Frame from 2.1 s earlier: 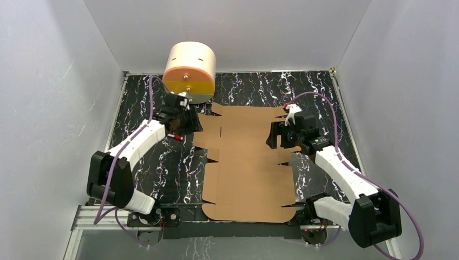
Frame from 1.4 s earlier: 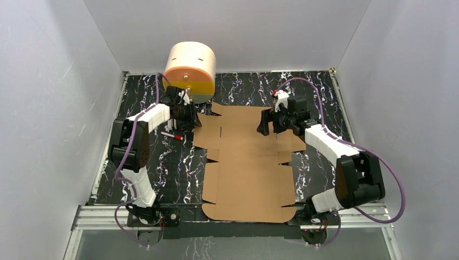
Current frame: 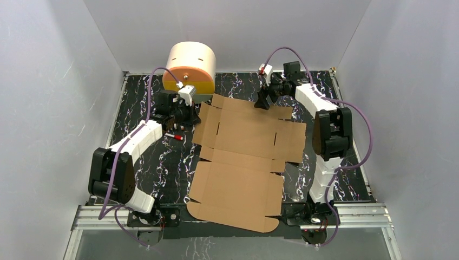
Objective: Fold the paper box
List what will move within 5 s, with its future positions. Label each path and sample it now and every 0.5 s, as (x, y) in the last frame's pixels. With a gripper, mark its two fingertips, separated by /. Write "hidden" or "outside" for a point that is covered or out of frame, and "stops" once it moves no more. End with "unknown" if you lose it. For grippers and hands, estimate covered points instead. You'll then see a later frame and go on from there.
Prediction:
brown cardboard box: (242, 162) (242, 162) (238, 165) (237, 165) (239, 156) stops
robot's left gripper: (200, 121)/(201, 121) (200, 120)/(201, 120) (200, 120)/(200, 120) (196, 117)/(197, 117) (197, 110)/(198, 110) (188, 109)/(194, 108) (180, 109)/(188, 108) (176, 110)/(186, 109) (179, 112)/(188, 111) (190, 110)/(192, 109) (190, 107)/(191, 107)
robot's right gripper: (254, 105)/(261, 93) (253, 106)/(255, 101) (254, 107)/(254, 106) (249, 108)/(249, 108) (248, 97)/(248, 97) (242, 102)/(242, 102) (239, 104)/(239, 104) (241, 103)/(241, 103) stops

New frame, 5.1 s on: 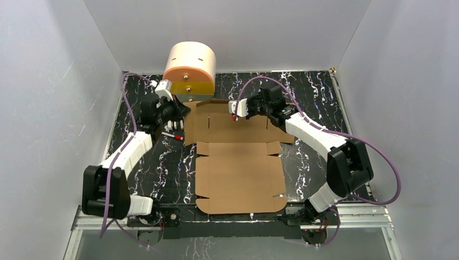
brown cardboard box: (240, 156) (243, 152) (246, 153) (246, 153) (246, 155) (246, 161) (250, 144) stops
robot's left gripper: (190, 109)/(191, 109) (192, 113)/(193, 113) (198, 116)/(198, 116) (198, 117)/(199, 117) (198, 118)/(199, 118) (196, 117)/(197, 117) (196, 107)/(197, 107) (201, 113)/(202, 113) (200, 120)/(204, 120) (194, 129)/(200, 127) (200, 140)/(206, 135)
robot's right gripper: (243, 101)/(243, 100) (244, 102)/(245, 93) (250, 95)/(252, 77) (247, 106)/(247, 91) (248, 103)/(248, 101) (249, 109)/(249, 109) (248, 96)/(248, 96) (249, 102)/(249, 102) stops

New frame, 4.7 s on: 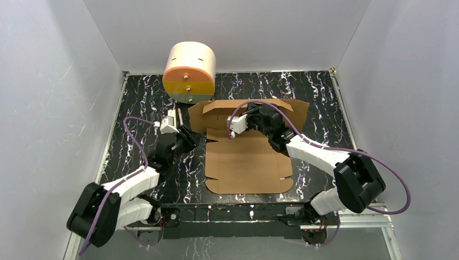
robot's left gripper: (196, 137)/(202, 133) (201, 139)/(207, 135) (211, 132)/(214, 130) (222, 131)/(226, 131) (212, 128)/(220, 128) (193, 122)/(201, 122) (182, 123)/(192, 123) (192, 120)/(194, 121) (198, 122)/(198, 122) (207, 128)/(207, 128) (215, 132)/(216, 132)

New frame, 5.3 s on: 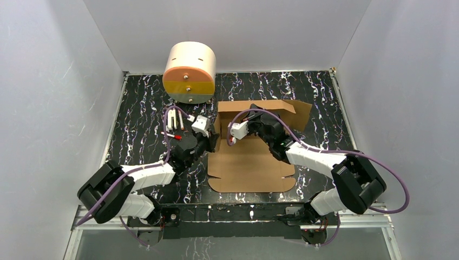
brown cardboard box: (255, 144) (255, 144) (254, 144) (254, 144) (254, 145) (254, 145) (253, 145) (250, 146) (246, 147) (242, 147) (240, 147)
robot's left gripper: (219, 133)/(220, 134) (216, 137)/(222, 139) (203, 123)/(211, 126) (182, 110)/(190, 111) (200, 121)/(207, 124) (207, 124)/(213, 128) (212, 125)/(217, 129) (214, 122)/(220, 126) (214, 119)/(219, 121) (211, 114)/(216, 115) (212, 111)/(216, 111)

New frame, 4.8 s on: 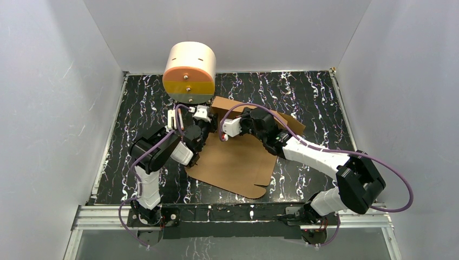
brown cardboard box: (240, 147) (239, 147) (238, 147) (238, 147) (237, 149) (233, 153) stops
robot's left gripper: (211, 111)/(216, 112) (212, 110)/(215, 110) (211, 109)/(214, 109) (210, 110)/(213, 110) (202, 116)/(209, 116) (191, 117)/(202, 118) (187, 118)/(198, 118) (192, 127)/(201, 126) (208, 142)/(215, 139) (210, 140)/(218, 137) (204, 140)/(215, 138)
robot's right gripper: (244, 110)/(244, 110) (243, 110)/(243, 110) (242, 110)/(242, 110) (241, 110)/(241, 110) (239, 112)/(239, 110) (236, 116)/(237, 110) (234, 121)/(236, 111) (240, 122)/(247, 108) (261, 128)/(274, 118) (287, 125)/(301, 120) (280, 129)/(290, 125)

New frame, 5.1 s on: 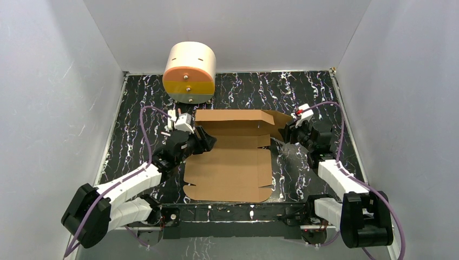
brown cardboard box: (232, 154) (224, 157) (219, 157) (217, 157) (217, 157) (215, 151) (215, 147) stops
robot's left gripper: (205, 140)/(215, 138) (212, 136)/(223, 137) (227, 140)/(238, 142) (241, 134)/(252, 134) (249, 130)/(258, 129) (249, 126)/(250, 127) (245, 124)/(245, 124) (239, 128)/(243, 131) (232, 139)/(241, 145) (240, 141)/(252, 151) (243, 140)/(255, 151)
robot's right gripper: (279, 128)/(288, 124) (272, 129)/(274, 128) (267, 134)/(267, 134) stops

